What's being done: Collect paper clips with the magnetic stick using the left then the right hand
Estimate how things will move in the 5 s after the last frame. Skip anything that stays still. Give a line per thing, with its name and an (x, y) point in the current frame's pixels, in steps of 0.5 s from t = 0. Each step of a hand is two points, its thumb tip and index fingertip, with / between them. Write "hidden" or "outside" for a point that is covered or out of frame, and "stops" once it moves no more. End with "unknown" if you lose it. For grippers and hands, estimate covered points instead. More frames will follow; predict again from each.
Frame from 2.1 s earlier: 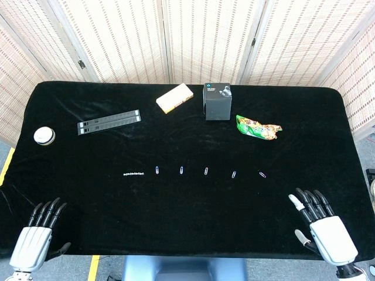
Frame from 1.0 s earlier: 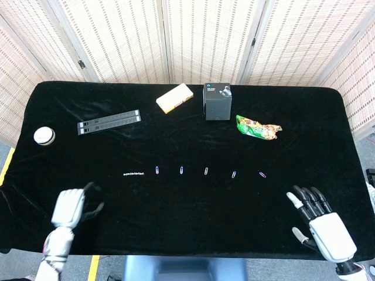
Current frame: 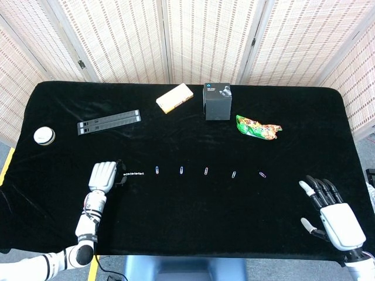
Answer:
silver beaded magnetic stick: (134, 174) (134, 174) (134, 174) (133, 172) (132, 172) (132, 170) (145, 173) (152, 173) (154, 171) (163, 172) (173, 173)
blue paper clip: (157, 170) (157, 170) (157, 170) (157, 170) (157, 170) (157, 170) (157, 170) (157, 170) (157, 167) (166, 167) (175, 168)
left robot hand: (125, 177)/(125, 168) (128, 177)/(127, 169) (130, 177)/(129, 170) (129, 176)/(127, 171) (129, 176)/(126, 171) (129, 174)/(126, 169) (142, 177)/(139, 172) (150, 177)/(148, 173) (152, 176)/(149, 171) (162, 176)/(160, 171) (173, 177)/(170, 172)
right robot hand: (302, 219)/(300, 181) (302, 218)/(301, 180) (303, 217)/(301, 180) (303, 217)/(302, 179) (303, 217)/(301, 180) (303, 218)/(302, 180) (307, 218)/(308, 180) (312, 217)/(315, 179) (313, 218)/(315, 180) (321, 220)/(326, 182) (330, 223)/(338, 185)

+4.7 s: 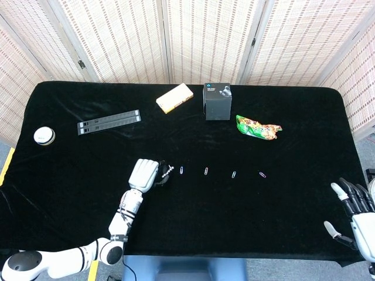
silver beaded magnetic stick: (168, 172) (176, 173) (182, 174) (181, 174) (178, 172) (177, 176) (186, 189) (199, 201) (204, 203) (202, 201) (199, 205)
blue paper clip: (171, 167) (179, 169) (184, 170) (183, 170) (179, 167) (179, 172) (188, 184) (201, 196) (206, 199) (204, 198) (204, 203)
blue paper clip: (182, 170) (183, 170) (184, 171) (184, 171) (180, 169) (181, 172) (190, 185) (203, 197) (208, 200) (206, 198) (208, 203)
left robot hand: (168, 176)/(165, 171) (176, 177)/(174, 172) (182, 178)/(180, 173) (181, 177)/(179, 173) (178, 175)/(175, 170) (177, 180)/(175, 175) (187, 194)/(184, 188) (200, 205)/(197, 200) (204, 207)/(202, 202) (202, 205)/(200, 200) (198, 207)/(201, 183)
right robot hand: (325, 222)/(332, 184) (333, 223)/(342, 185) (338, 224)/(350, 186) (340, 225)/(352, 187) (339, 225)/(350, 187) (337, 227)/(349, 188) (338, 232)/(350, 194) (345, 241)/(359, 203) (351, 244)/(367, 207) (351, 243)/(367, 206) (349, 242)/(365, 205)

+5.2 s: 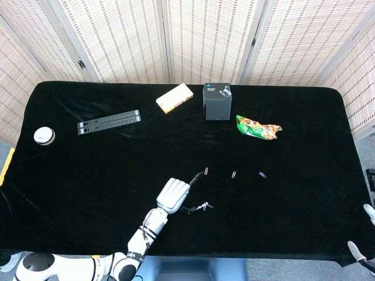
left robot hand: (196, 209)/(203, 172) (151, 196)/(153, 157) (88, 212)/(76, 172) (67, 210)/(50, 171) (53, 209)/(31, 171) (45, 208)/(21, 170) (39, 207)/(13, 169) (30, 208)/(5, 168) (26, 208)/(1, 169) (18, 204)/(0, 167) (19, 204)/(0, 167)
right robot hand: (349, 242)/(364, 204) (335, 240)/(345, 203) (304, 229)/(299, 193) (254, 229)/(243, 209) (222, 225)/(209, 214) (206, 218)/(195, 210) (196, 214)/(186, 206) (193, 212)/(187, 208) (192, 211)/(189, 208) (192, 208)/(190, 205) (193, 207)/(190, 204)

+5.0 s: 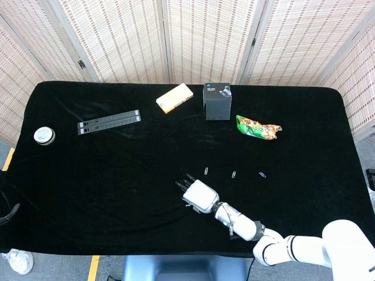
silver beaded magnetic stick: (196, 203) (196, 201) (197, 200) hidden hidden (209, 192) (238, 175) (252, 174) (262, 174) stops
left robot hand: (19, 204)/(0, 167) (19, 204)/(0, 167) (20, 204)/(0, 167) (21, 204)/(0, 167) (21, 203)/(0, 167) (25, 203)/(1, 167) (29, 202)/(6, 169) (32, 202)/(11, 168) (34, 201)/(14, 167) stops
right robot hand: (193, 207)/(190, 204) (193, 206)/(191, 203) (194, 204)/(192, 200) (196, 200)/(195, 197) (195, 196)/(196, 193) (203, 190)/(205, 187) (229, 174)/(235, 173) (242, 173)/(249, 172) (253, 173)/(259, 172) stops

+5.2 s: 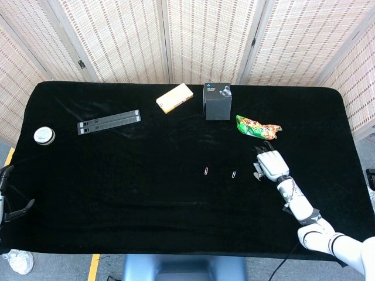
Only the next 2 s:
silver beaded magnetic stick: (262, 173) (271, 177) (282, 197) (279, 197) (276, 187)
right robot hand: (254, 174)/(260, 173) (261, 174)/(267, 174) (275, 194)/(279, 193) (275, 196)/(273, 184) (274, 192)/(264, 160)

